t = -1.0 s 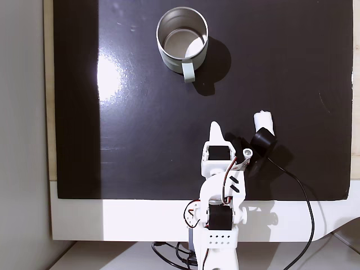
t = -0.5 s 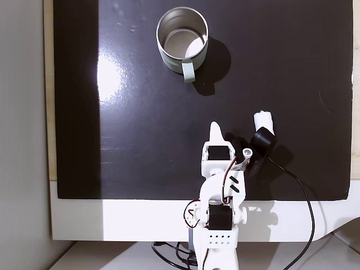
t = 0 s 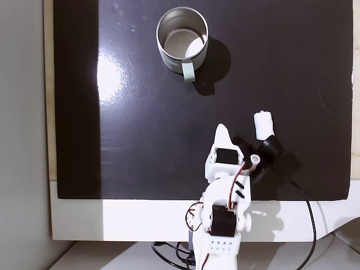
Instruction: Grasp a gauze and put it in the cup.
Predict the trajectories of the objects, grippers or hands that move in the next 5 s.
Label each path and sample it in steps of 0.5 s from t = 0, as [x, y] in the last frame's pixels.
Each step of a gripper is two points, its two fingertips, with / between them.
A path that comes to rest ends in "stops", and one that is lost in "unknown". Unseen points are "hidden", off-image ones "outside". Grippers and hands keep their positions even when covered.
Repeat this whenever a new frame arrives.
white gauze roll: [264, 125] [264, 125] [264, 125] [264, 125] [264, 125] [263, 126] [257, 126] [243, 116] [218, 82] [194, 47] [175, 35]
gripper: [223, 125]/[223, 125] [258, 131]/[260, 130] [266, 130]/[282, 123] [254, 132]/[285, 114] [252, 132]/[281, 115] [257, 133]/[276, 122] [261, 132]/[266, 129] [250, 123]/[255, 119] [228, 83]/[232, 79] [197, 51]/[201, 46] [179, 40]/[182, 35]

